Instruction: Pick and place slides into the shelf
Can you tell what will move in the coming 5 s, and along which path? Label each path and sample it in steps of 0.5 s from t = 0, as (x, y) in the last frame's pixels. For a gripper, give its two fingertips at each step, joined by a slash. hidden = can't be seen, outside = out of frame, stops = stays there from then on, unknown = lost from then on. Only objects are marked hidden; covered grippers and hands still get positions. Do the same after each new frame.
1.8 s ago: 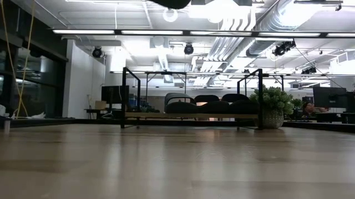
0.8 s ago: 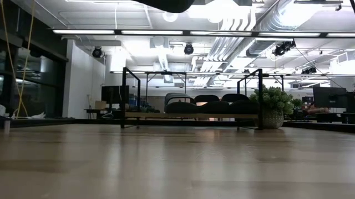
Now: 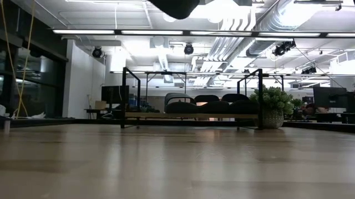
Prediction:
black slide sandal: (174, 6) (186, 6) (188, 7) (186, 9) (183, 10) (181, 9) (180, 8) (180, 9) (180, 9) (180, 10) (175, 12)

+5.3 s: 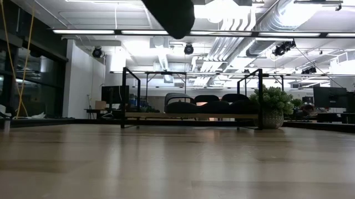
black slide sandal: (170, 12) (156, 19) (146, 27) (137, 39) (135, 50) (139, 57) (142, 70) (145, 76) (145, 66) (141, 48) (137, 30)
robot's left gripper: outside outside (140, 13)/(140, 17) (130, 33)/(130, 37) (128, 45)/(129, 50) (132, 49)/(132, 53) (139, 67)/(139, 71) (142, 70)/(142, 74) (143, 70)/(143, 74) (137, 58)/(137, 62) (128, 18)/(128, 21)
robot's right gripper: outside outside outside outside (204, 1)/(203, 1) (204, 39)/(201, 35) (201, 34)/(200, 31) (200, 33)/(200, 31) (200, 33)/(200, 31) (201, 34)/(201, 31) (188, 5)/(188, 9)

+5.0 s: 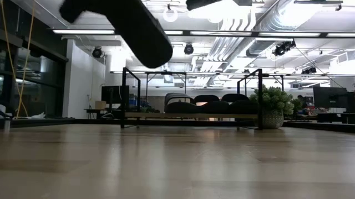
black slide sandal: (137, 30) (142, 15) (152, 6) (159, 1) hidden hidden hidden hidden hidden (174, 3) (173, 9)
robot's left gripper: (128, 18)/(128, 21) outside outside outside outside outside outside outside outside outside outside
robot's right gripper: (188, 5)/(188, 9) outside outside outside outside outside outside outside outside outside (191, 1)/(192, 1)

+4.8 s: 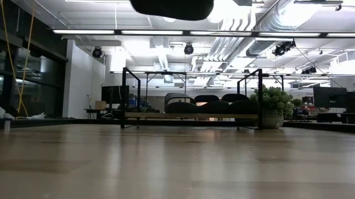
black slide sandal: (172, 7) (174, 13) (173, 21) (168, 31) (165, 42) (164, 57) (164, 72) (161, 81) (161, 83) (170, 79) (168, 65)
robot's left gripper: outside outside outside outside outside outside outside outside outside outside (103, 2)/(100, 9)
robot's right gripper: outside (191, 11)/(191, 11) (190, 19)/(190, 19) (173, 33)/(173, 32) (172, 51)/(172, 51) (174, 68)/(174, 67) (170, 69)/(171, 69) (167, 82)/(168, 82) (162, 82)/(162, 82) (176, 74)/(176, 74) (175, 61)/(175, 60)

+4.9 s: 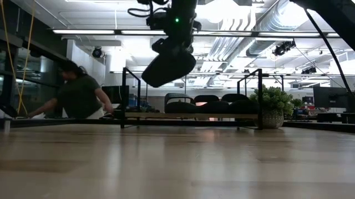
black slide sandal: (169, 68) (168, 51) (157, 46) (146, 40) (139, 36) (136, 33) (128, 28) (131, 28) (131, 30) (126, 32) (120, 32)
robot's left gripper: outside (111, 10)/(109, 21) (120, 0)/(118, 13) (137, 9)/(135, 22) (144, 2)/(141, 16) outside/(144, 13) (151, 5)/(149, 17) (150, 6)/(148, 16) (149, 9)/(148, 11) (145, 11)/(145, 13) (140, 15)/(140, 16)
robot's right gripper: (175, 64)/(176, 63) (175, 46)/(176, 45) (167, 38)/(167, 38) (155, 30)/(155, 30) (153, 29)/(153, 29) (150, 27)/(151, 27) (142, 16)/(143, 16) (146, 19)/(146, 19) (147, 21)/(148, 21) (144, 21)/(152, 18) (175, 18)/(181, 14)

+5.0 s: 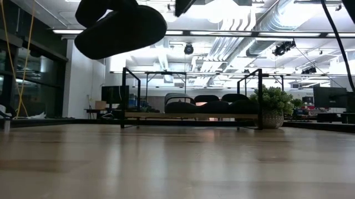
black slide sandal: (120, 32) (111, 20) (102, 9) (107, 6) (112, 4) (126, 7) (151, 9) (168, 25) (168, 41) (158, 68) (154, 71)
robot's left gripper: (140, 15)/(140, 16) outside outside outside outside outside outside (164, 11)/(163, 13) (164, 28)/(163, 29) (153, 54)/(152, 56) (150, 56)/(149, 57)
robot's right gripper: (175, 18)/(181, 14) outside outside outside outside outside outside outside outside outside outside

